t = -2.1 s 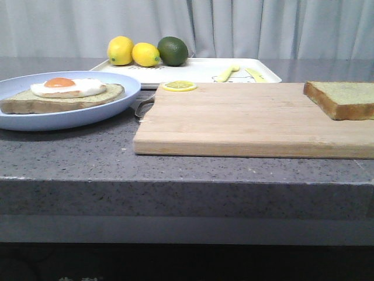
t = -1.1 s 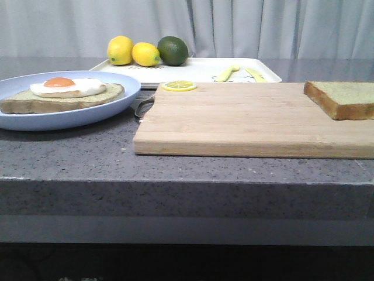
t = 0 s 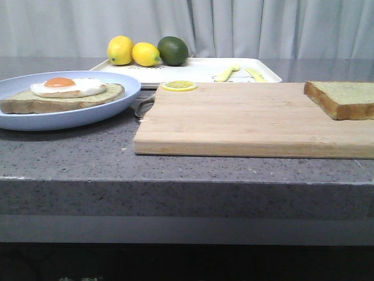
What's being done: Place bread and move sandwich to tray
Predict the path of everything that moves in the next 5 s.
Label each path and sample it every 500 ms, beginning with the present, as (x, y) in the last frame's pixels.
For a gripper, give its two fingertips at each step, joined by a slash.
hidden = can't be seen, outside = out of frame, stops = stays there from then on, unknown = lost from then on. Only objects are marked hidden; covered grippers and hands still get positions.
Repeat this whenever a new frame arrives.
plain bread slice: (349, 100) (349, 100) (349, 100) (349, 100) (349, 100) (352, 94) (357, 80) (330, 42) (190, 8) (71, 15) (46, 44)

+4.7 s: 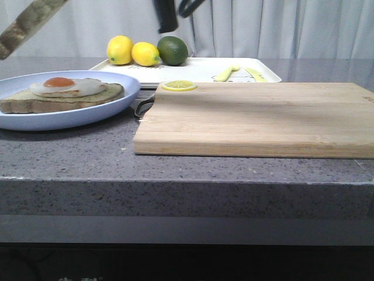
plain bread slice: (35, 18) (53, 59) (55, 60) (63, 71) (67, 76) (67, 77) (67, 77) (67, 77) (67, 77) (67, 77) (72, 76)
right gripper: outside (84, 27)/(95, 39) (80, 30)/(91, 51) (100, 36)/(129, 57) outside outside outside outside outside outside outside

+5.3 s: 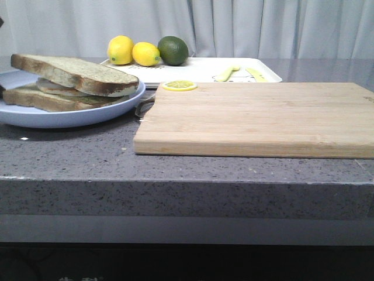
plain bread slice: (75, 75) (91, 27) (131, 27) (141, 47) (145, 49) stops
light blue plate: (62, 99) (75, 48) (118, 46) (129, 66) (131, 69) stops
bread slice with fried egg: (66, 96) (80, 48) (123, 44) (134, 61) (137, 62) stops
left gripper: (5, 92)/(0, 104) (21, 37)/(13, 47) (70, 46)/(61, 52) (83, 64)/(77, 74) (91, 49)/(71, 62) (62, 9)/(40, 14) (37, 4)/(18, 0) outside outside outside outside

